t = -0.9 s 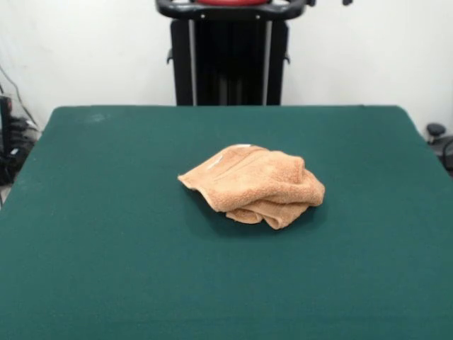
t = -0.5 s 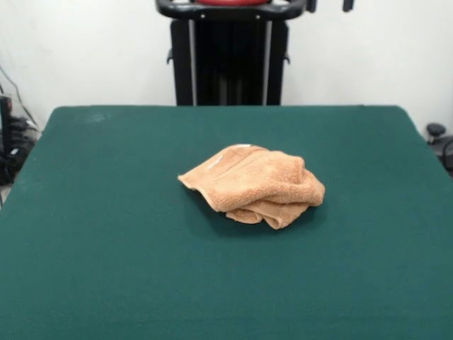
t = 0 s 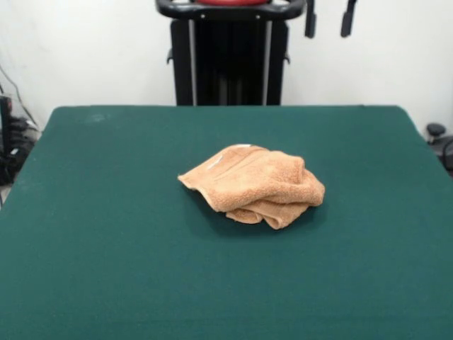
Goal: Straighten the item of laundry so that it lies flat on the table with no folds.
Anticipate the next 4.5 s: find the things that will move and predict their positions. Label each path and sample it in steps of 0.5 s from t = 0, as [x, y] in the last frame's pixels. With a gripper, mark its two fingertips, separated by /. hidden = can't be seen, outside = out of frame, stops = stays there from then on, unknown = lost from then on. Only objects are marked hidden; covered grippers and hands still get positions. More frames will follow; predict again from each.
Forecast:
gripper: [345, 35]/[318, 36] [339, 58]/[314, 59] [324, 79]/[300, 80] [302, 112]/[282, 113] [298, 118]/[279, 119] [298, 118]/[279, 119] [302, 118]/[283, 119] [311, 117]/[292, 118] [313, 112]/[294, 113] [314, 100]/[295, 100]

